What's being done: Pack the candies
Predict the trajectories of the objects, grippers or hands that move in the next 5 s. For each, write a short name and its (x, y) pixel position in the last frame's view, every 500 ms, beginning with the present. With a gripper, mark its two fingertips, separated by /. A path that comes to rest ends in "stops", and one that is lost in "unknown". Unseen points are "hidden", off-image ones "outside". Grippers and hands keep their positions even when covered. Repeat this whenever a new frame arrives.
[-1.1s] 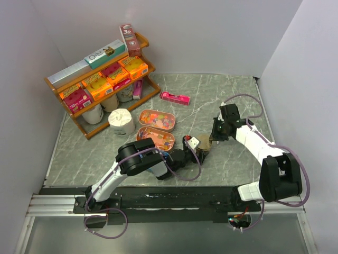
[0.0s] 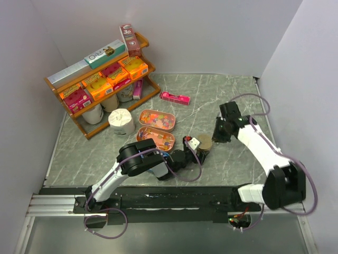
robot's right gripper: (212, 140)/(215, 141) (209, 137)/(211, 137) (210, 138)/(210, 138) (211, 143)/(211, 143) (216, 155)/(218, 156) (211, 138)/(216, 141) (212, 140)/(213, 140) (213, 146)/(213, 146) (216, 138)/(221, 141) (213, 136)/(218, 138) (214, 139)/(215, 139)

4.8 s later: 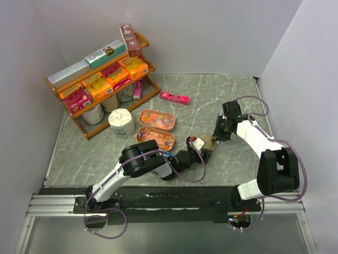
robot's left gripper: (200, 144)/(211, 153) (200, 144)/(211, 153) (200, 144)/(211, 153) (199, 144)/(211, 155) (198, 144)/(210, 156) (199, 142)/(212, 153) (200, 142)/(211, 152) (201, 142)/(212, 151) (198, 143)/(210, 154) (187, 145)/(201, 155) (173, 141)/(190, 148)
robot's right gripper: (212, 138)/(215, 139) (215, 139)/(215, 139) (213, 147)/(213, 147) (217, 152)/(220, 153) (213, 141)/(217, 143) (212, 138)/(215, 139) (212, 139)/(214, 139) (213, 146)/(215, 147) (218, 153)/(221, 155) (221, 150)/(229, 154) (221, 148)/(237, 156)

